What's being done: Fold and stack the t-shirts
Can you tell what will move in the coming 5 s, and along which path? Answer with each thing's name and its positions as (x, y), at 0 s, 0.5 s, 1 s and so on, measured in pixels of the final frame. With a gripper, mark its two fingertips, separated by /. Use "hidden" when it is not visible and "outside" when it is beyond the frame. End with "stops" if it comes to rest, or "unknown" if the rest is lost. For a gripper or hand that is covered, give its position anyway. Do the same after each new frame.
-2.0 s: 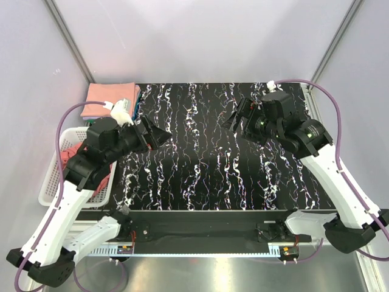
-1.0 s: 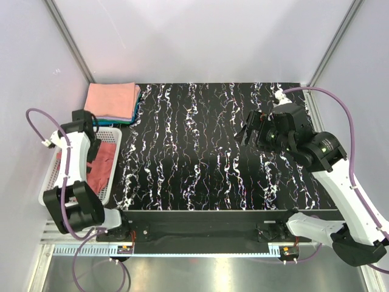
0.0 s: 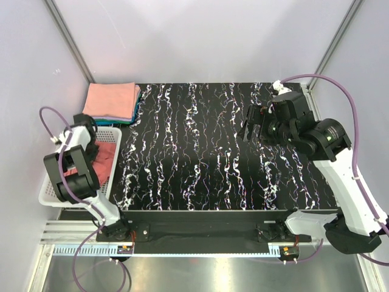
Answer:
coral red t-shirt: (88, 166) (124, 84) (191, 92) (228, 122) (228, 122) (228, 122) (228, 121) (229, 120) (228, 132) (227, 145) (227, 153)
robot's left gripper: (91, 163)/(91, 163) (70, 53)/(70, 53) (204, 137)/(208, 134) (182, 141)/(193, 136) (191, 139)/(199, 133) (199, 131)/(200, 131) (200, 127)/(200, 127) (179, 125)/(179, 125) (163, 156)/(163, 156) (158, 178)/(159, 178) (152, 169)/(164, 163)
robot's right gripper: (240, 134)/(263, 137) (242, 119)/(266, 123) (251, 123)/(275, 129) (241, 127)/(254, 130) (217, 137)/(225, 139) (211, 143)/(219, 144) (215, 146)/(215, 146) (292, 115)/(292, 115) (297, 158)/(297, 158) (299, 166)/(299, 166) (293, 154)/(299, 160)

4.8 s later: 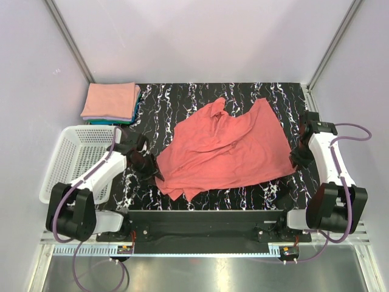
coral red t-shirt: (226, 152) (227, 153) (228, 154) (228, 154) (224, 162) (222, 164) stops
robot's left gripper: (156, 184)/(163, 180) (160, 124)/(172, 119) (167, 125)/(178, 122) (180, 130)/(180, 129) (163, 157)/(163, 157) (159, 120)/(171, 114) (168, 116)/(177, 108) (177, 113)/(183, 106) (179, 114)/(179, 114) (164, 142)/(168, 140) (162, 130)/(171, 125)
robot's right gripper: (295, 168)/(298, 170) (283, 119)/(289, 125) (275, 118)/(282, 123) (277, 131)/(279, 133) (288, 156)/(288, 156) (288, 132)/(294, 136) (280, 120)/(285, 125) (281, 126)/(286, 131) (280, 126)/(287, 131) (279, 144)/(286, 149) (282, 131)/(290, 137)

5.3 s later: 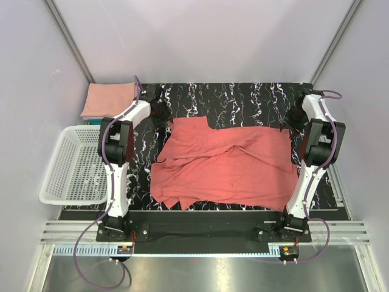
robot's left gripper: (165, 126)/(172, 123) (170, 125)/(170, 125) (170, 126)/(170, 126) (169, 130)/(170, 130) (165, 121)/(174, 117) (167, 120)/(170, 119) (171, 122)/(172, 122) (172, 124)/(172, 124) (173, 122)/(173, 122) stops

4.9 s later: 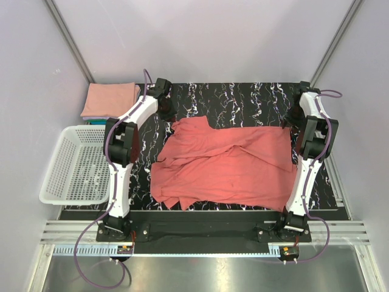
coral red t-shirt: (222, 165) (222, 165) (222, 165) (222, 165) (225, 156) (234, 116) (223, 120) (227, 133) (215, 102) (201, 82) (208, 116)
robot's left gripper: (175, 121)/(175, 121) (175, 120)/(175, 120) (175, 120)/(175, 120) (177, 120)/(177, 120) (167, 106)/(167, 106) (134, 65)/(134, 65) (96, 70)/(96, 70) (101, 43)/(101, 43) (108, 19)/(108, 19) (61, 22)/(61, 22) (35, 41)/(35, 41)
robot's right gripper: (284, 129)/(292, 134) (285, 128)/(291, 133) (285, 127)/(292, 132) (287, 129)/(289, 130) (293, 113)/(293, 113) (332, 64)/(332, 64) (366, 83)/(366, 83) (338, 66)/(338, 66) (328, 33)/(328, 33) (347, 53)/(347, 53) (388, 99)/(388, 99)

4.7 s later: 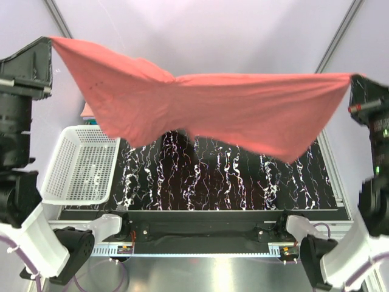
coral red t-shirt: (201, 102) (214, 129) (225, 151) (231, 142) (232, 118) (225, 112) (219, 105) (227, 125) (231, 147) (226, 121) (225, 116)
robot's left gripper: (44, 35)/(44, 35) (50, 26)/(50, 26) (143, 56)/(143, 56) (162, 75)/(162, 75) (145, 33)/(145, 33) (93, 9)/(93, 9) outside outside (158, 66)/(158, 66) (155, 48)/(155, 48) (158, 70)/(158, 70)
robot's right gripper: (360, 75)/(360, 75) (387, 91)/(387, 91) (326, 92)/(326, 92) (295, 104)/(295, 104) (317, 40)/(317, 40) (340, 41)/(340, 41) (383, 57)/(383, 57) (378, 45)/(378, 45) (303, 94)/(303, 94) (294, 78)/(294, 78) (293, 83)/(293, 83)

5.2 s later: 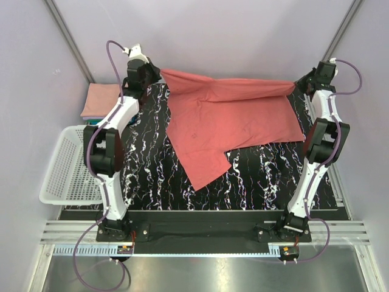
coral red t-shirt: (226, 119) (226, 127) (226, 128) (226, 128) (230, 115) (232, 113) (232, 112) (234, 118) (234, 123) stops
robot's left gripper: (158, 69)/(158, 69) (165, 99)/(165, 99) (174, 119)/(174, 119) (170, 116)/(170, 116) (155, 74)/(155, 74) (165, 55)/(165, 55) (169, 46)/(169, 46) (172, 65)/(172, 65) (174, 86)/(174, 86) (182, 104)/(182, 104) (179, 115)/(185, 115)
robot's right gripper: (296, 84)/(296, 84) (295, 92)/(295, 92) (294, 105)/(294, 105) (293, 105)/(293, 105) (313, 66)/(313, 66) (302, 65)/(302, 65) (298, 62)/(298, 62) (294, 76)/(294, 76) (297, 88)/(297, 88) (295, 96)/(295, 96) (294, 104)/(296, 109)

